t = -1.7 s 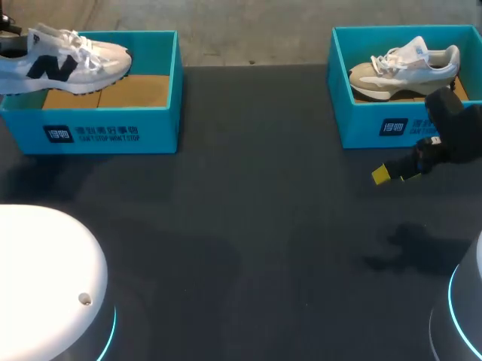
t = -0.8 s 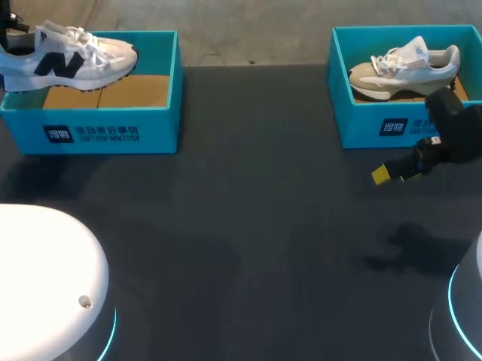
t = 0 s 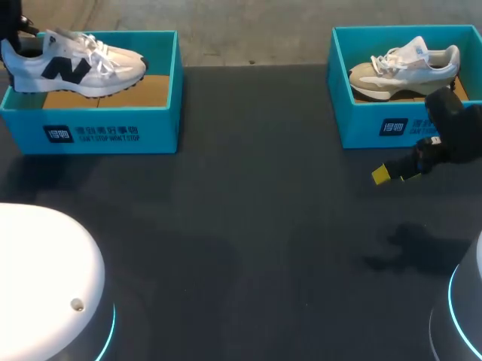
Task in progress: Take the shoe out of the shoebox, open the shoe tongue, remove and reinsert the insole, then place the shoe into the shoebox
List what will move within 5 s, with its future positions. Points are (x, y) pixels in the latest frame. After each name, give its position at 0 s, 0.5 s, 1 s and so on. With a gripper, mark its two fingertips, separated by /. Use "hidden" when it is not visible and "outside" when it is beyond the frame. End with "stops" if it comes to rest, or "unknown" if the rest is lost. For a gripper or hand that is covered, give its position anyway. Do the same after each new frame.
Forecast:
white sneaker with black logo: (73, 67) (82, 77) (90, 87) (93, 97) (95, 106) stops
robot's left gripper: (8, 58)/(1, 56) (18, 66)/(12, 64) (30, 80)/(25, 78) (33, 94)/(27, 93) (39, 107)/(33, 106) (43, 113)/(37, 111) (57, 109)/(28, 100) (58, 88)/(22, 81) (45, 71)/(8, 67) (31, 58)/outside (29, 55)/outside

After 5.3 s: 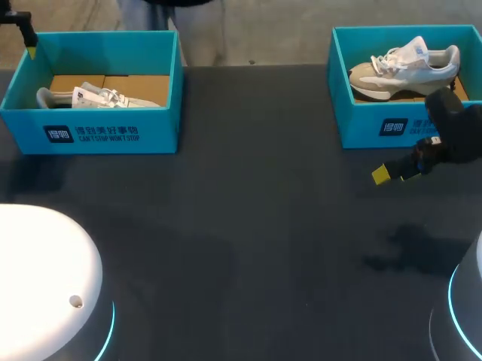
robot's right gripper: (376, 180)/(399, 176) (397, 160)/(423, 155) (413, 109)/(445, 106) (413, 78)/(447, 73) (412, 62)/(444, 58) (411, 60)/(443, 57) (426, 56)/(459, 51) (432, 52)/(467, 49) (438, 48)/(472, 46) (446, 54)/(469, 53) (446, 55)/(467, 54)

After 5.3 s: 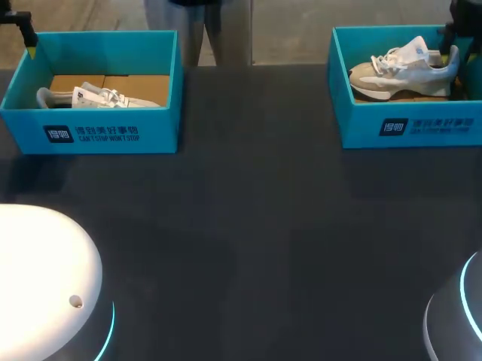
beige and white sneaker: (407, 72) (407, 73) (407, 75) (409, 74) (414, 57) (416, 37) (415, 23) (414, 18) (414, 19) (411, 22) (397, 32)
robot's right gripper: (445, 62)/(464, 61) (445, 73)/(462, 71) (446, 78)/(458, 77) (450, 79)/(457, 79) (461, 65)/(468, 65) (464, 45)/(471, 46) (472, 27)/(479, 27) (473, 22)/(480, 22) (473, 23)/(480, 23) (471, 24)/(478, 24) (454, 34)/(463, 34)

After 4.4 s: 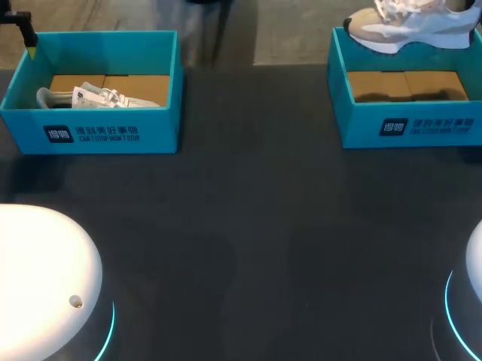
beige and white sneaker: (414, 20) (400, 30) (381, 43) (357, 59) (329, 88) (304, 114) (291, 123) (290, 126) (280, 147) (265, 182) (258, 202)
robot's right gripper: (473, 23)/(480, 23) (456, 32)/(464, 32) (446, 42)/(455, 43) (427, 60)/(436, 60) (400, 92)/(409, 91) (380, 122)/(390, 122) (369, 131)/(379, 132) (369, 131)/(379, 132) (359, 154)/(368, 155) (344, 184)/(353, 184) (328, 204)/(336, 204)

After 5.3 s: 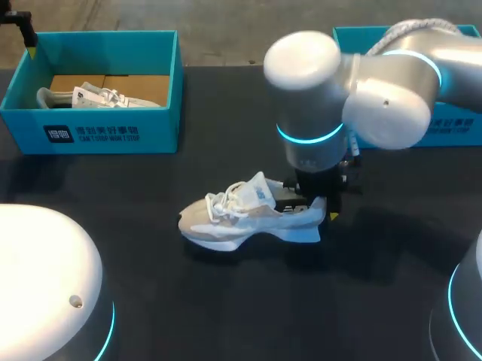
robot's right gripper: (323, 215)/(331, 216) (313, 219)/(320, 219) (307, 219)/(321, 221) (286, 205)/(326, 208) (288, 194)/(329, 184) (290, 198)/(322, 175) (297, 201)/(323, 177) (301, 192)/(323, 164) (312, 194)/(318, 159) (318, 194)/(315, 157) (319, 195)/(317, 158)

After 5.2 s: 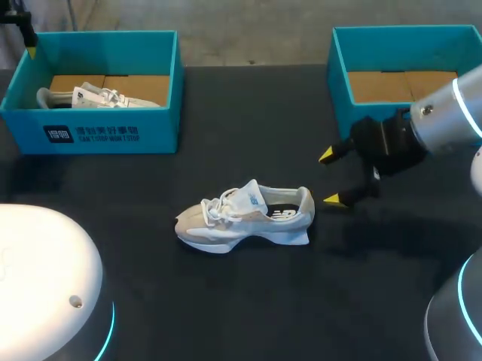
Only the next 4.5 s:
robot's right gripper: (327, 201)/(323, 165) (344, 216)/(338, 181) (351, 223)/(345, 188) (351, 225)/(348, 190) (350, 227)/(347, 191) (349, 226)/(347, 190) (340, 224)/(338, 189) (320, 224)/(316, 191) (308, 229)/(305, 196) (300, 233)/(298, 201)

